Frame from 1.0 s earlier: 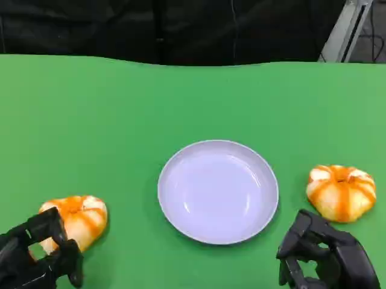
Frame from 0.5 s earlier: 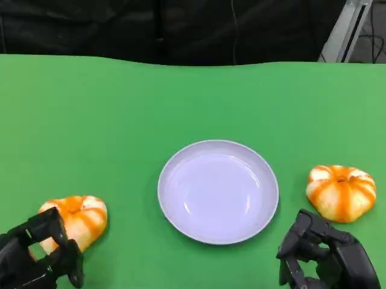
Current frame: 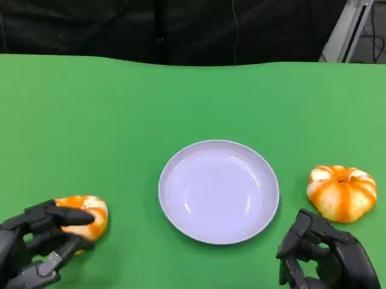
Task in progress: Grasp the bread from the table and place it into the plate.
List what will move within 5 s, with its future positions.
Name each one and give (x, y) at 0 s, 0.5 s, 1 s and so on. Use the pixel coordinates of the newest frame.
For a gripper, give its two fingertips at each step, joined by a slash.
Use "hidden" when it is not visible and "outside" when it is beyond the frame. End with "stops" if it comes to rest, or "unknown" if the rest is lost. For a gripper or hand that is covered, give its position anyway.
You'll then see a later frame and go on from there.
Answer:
orange-striped bread bun: (73, 226) (73, 226) (73, 226) (73, 226) (73, 226) (74, 225) (76, 220) (76, 219) (75, 211) (98, 182) (151, 156)
left gripper: (93, 246)/(93, 219) (90, 262)/(91, 200) (83, 271)/(90, 200) (82, 270)/(90, 201) (83, 266)/(90, 202) (87, 261)/(92, 202) (86, 252)/(90, 198) (86, 246)/(88, 202) (86, 235)/(85, 196) (110, 206)/(106, 166) (162, 180)/(160, 140)

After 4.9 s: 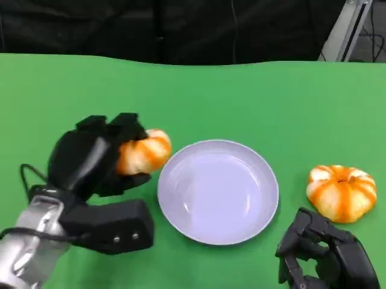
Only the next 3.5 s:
orange-striped bread bun: (139, 153) (201, 168) (209, 185) (206, 195) stops
left gripper: (150, 176)/(147, 137) (208, 193)/(212, 153) (212, 207)/(224, 169) (206, 208)/(224, 151) (227, 184)/(230, 130) (184, 217)/(194, 172) (121, 288)/(112, 243) (96, 288)/(83, 261)

